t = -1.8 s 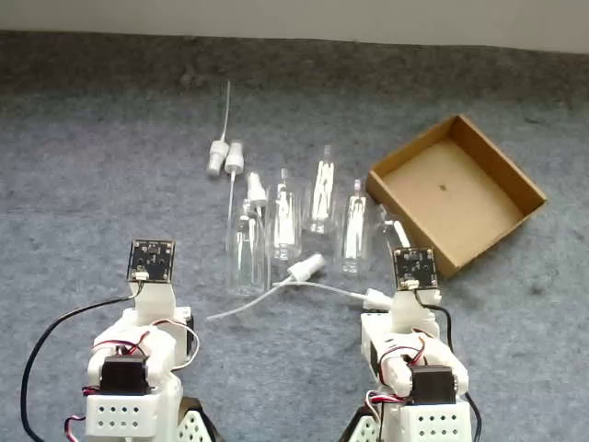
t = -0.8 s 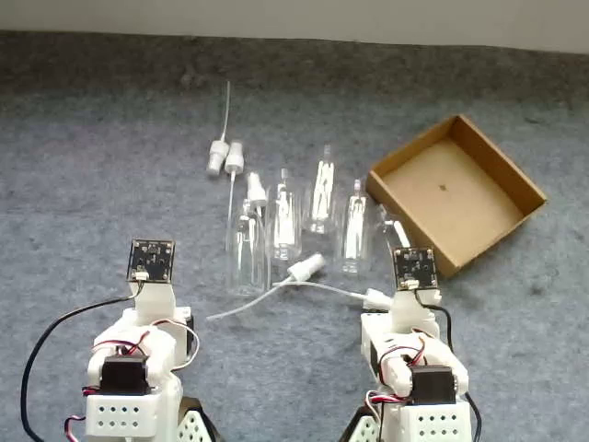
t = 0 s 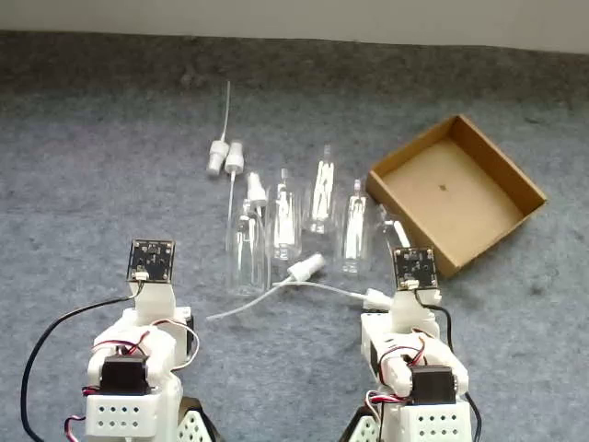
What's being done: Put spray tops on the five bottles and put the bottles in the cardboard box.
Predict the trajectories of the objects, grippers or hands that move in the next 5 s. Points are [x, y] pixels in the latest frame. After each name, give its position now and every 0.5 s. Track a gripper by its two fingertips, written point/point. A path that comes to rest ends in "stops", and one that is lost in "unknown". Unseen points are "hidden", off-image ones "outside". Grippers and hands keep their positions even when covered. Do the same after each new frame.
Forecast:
right gripper: [390, 307]/[403, 307] [390, 307]/[403, 307] [390, 307]/[403, 307] [390, 305]/[403, 305] [390, 304]/[403, 304] [405, 284]/[419, 282] [408, 305]/[421, 300] [419, 282]/[433, 277] [421, 266]/[436, 259] [383, 264]/[417, 249] [375, 261]/[420, 243]

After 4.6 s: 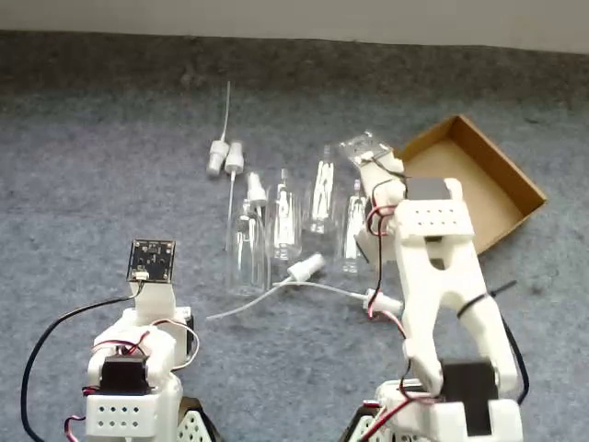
clear plastic bottle: hidden hidden hidden hidden hidden [398, 281] [418, 262] [420, 271] [412, 280] [409, 274] [409, 274]
white spray top with tube: [357, 296] [357, 296] [355, 298] [355, 298] [355, 298] [352, 310] stops
left gripper: [155, 302]/[168, 302] [155, 302]/[168, 302] [155, 302]/[168, 302] [155, 302]/[168, 302] [155, 302]/[168, 302] [155, 302]/[168, 302] [155, 302]/[168, 302] [155, 302]/[168, 302] [155, 302]/[168, 302] [156, 302]/[168, 302] [139, 258]/[153, 260]
right gripper: [375, 263]/[414, 247] [375, 261]/[421, 242] [374, 263]/[423, 245] [373, 262]/[423, 243] [372, 262]/[417, 245] [370, 266]/[412, 249] [392, 261]/[435, 243] [391, 266]/[440, 252] [383, 269]/[434, 262] [383, 265]/[433, 264] [384, 262]/[433, 262]

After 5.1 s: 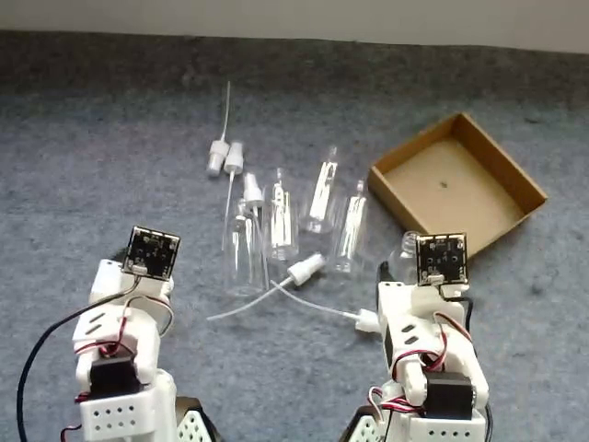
clear plastic bottle: [409, 274] [409, 274] [408, 274] [407, 274] [406, 274] [406, 274] [406, 274] [406, 274] [405, 274] [405, 271] [393, 254]
left gripper: [135, 247]/[149, 250] [147, 224]/[157, 228] [193, 233]/[205, 246] [238, 242]/[253, 265] [283, 250]/[301, 283] [294, 256]/[313, 288] [294, 262]/[310, 294] [296, 259]/[310, 285] [298, 257]/[309, 275] [301, 243]/[311, 257] [295, 188]/[312, 203]
right gripper: [384, 262]/[433, 262] [384, 262]/[433, 262] [383, 261]/[433, 262] [383, 261]/[432, 262] [383, 261]/[431, 262] [383, 261]/[431, 262] [383, 261]/[431, 262] [383, 261]/[430, 262] [382, 262]/[430, 263] [382, 258]/[430, 259] [371, 241]/[416, 238]

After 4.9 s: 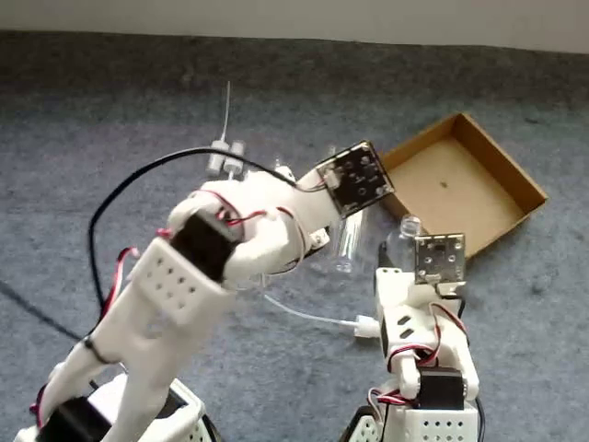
clear plastic bottle: [405, 257] [347, 243] [323, 233] [323, 235] [324, 244] [324, 246] [324, 248] stops
white spray top with tube: hidden [261, 161] [257, 118] [278, 102] [314, 127] [306, 140] [299, 153] [309, 186] [316, 208] [315, 212] [318, 215]
left gripper: [306, 198]/[319, 214] [255, 147]/[283, 161] [247, 99]/[281, 109] [264, 84]/[306, 94] [301, 108]/[339, 121] [293, 122]/[329, 134] [284, 137]/[319, 146] [294, 172]/[325, 182] [301, 196]/[329, 206] [301, 200]/[328, 211] [304, 201]/[332, 214]
right gripper: [383, 242]/[430, 242] [322, 235]/[363, 219] [295, 222]/[335, 201] [295, 224]/[335, 203] [295, 233]/[334, 212] [295, 235]/[334, 214] stops

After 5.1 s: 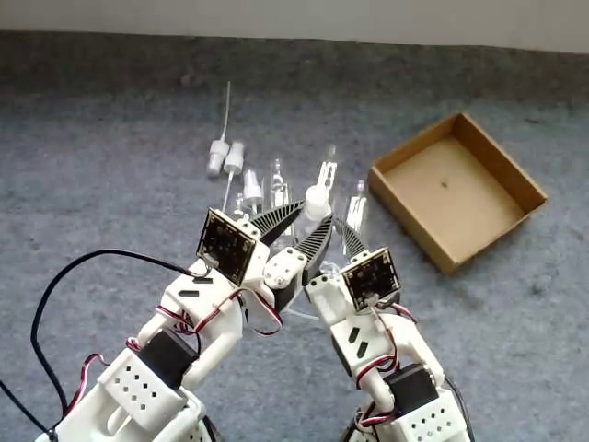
clear plastic bottle: [323, 250] [323, 250] [323, 250] [323, 250] [323, 250] [323, 250] [327, 249] [352, 241] [389, 229] [416, 200] [441, 160]
white spray top with tube: [318, 215] [318, 217] [318, 227] [318, 230] [318, 230] [318, 231] [324, 227] [350, 218] [390, 203] [421, 172] [451, 133]
left gripper: [305, 202]/[332, 215] [303, 203]/[331, 216] [303, 210]/[332, 225] [302, 213]/[333, 229] [300, 217]/[335, 232] [297, 217]/[341, 244] [292, 229]/[339, 260] [249, 243]/[286, 266] [198, 245]/[215, 249] [175, 256]/[191, 257] [166, 268]/[182, 268]
right gripper: [294, 239]/[332, 218] [294, 239]/[332, 218] [295, 239]/[333, 218] [295, 241]/[333, 218] [295, 243]/[333, 218] [295, 244]/[332, 218] [300, 242]/[338, 217] [327, 230]/[370, 215] [361, 214]/[418, 208] [389, 181]/[446, 179] [423, 145]/[467, 147]

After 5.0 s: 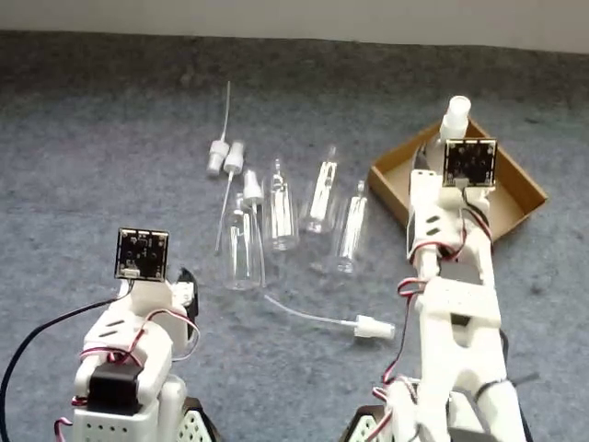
clear plastic bottle: [441, 160] [463, 118] [463, 112] [471, 99] [469, 111] [482, 79] [444, 85] [386, 135] [365, 192] [332, 231] [329, 241]
white spray top with tube: [451, 133] [474, 89] [477, 90] [484, 77] [481, 90] [497, 52] [456, 45] [390, 89] [369, 153] [333, 197] [337, 221]
left gripper: [166, 268]/[182, 268] [168, 273]/[184, 274] [170, 268]/[187, 269] [170, 268]/[187, 269] [170, 268]/[187, 269] [179, 267]/[194, 269] [180, 267]/[196, 268] [207, 273]/[221, 277] [274, 285]/[285, 292] [323, 292]/[340, 308] [324, 274]/[339, 291]
right gripper: [423, 145]/[467, 147] [444, 106]/[483, 111] [443, 102]/[480, 111] [453, 86]/[491, 96] [450, 104]/[488, 111] [459, 85]/[502, 92] [414, 82]/[469, 83] [352, 129]/[413, 119] [333, 181]/[392, 169] [300, 222]/[352, 199] [296, 229]/[343, 204]

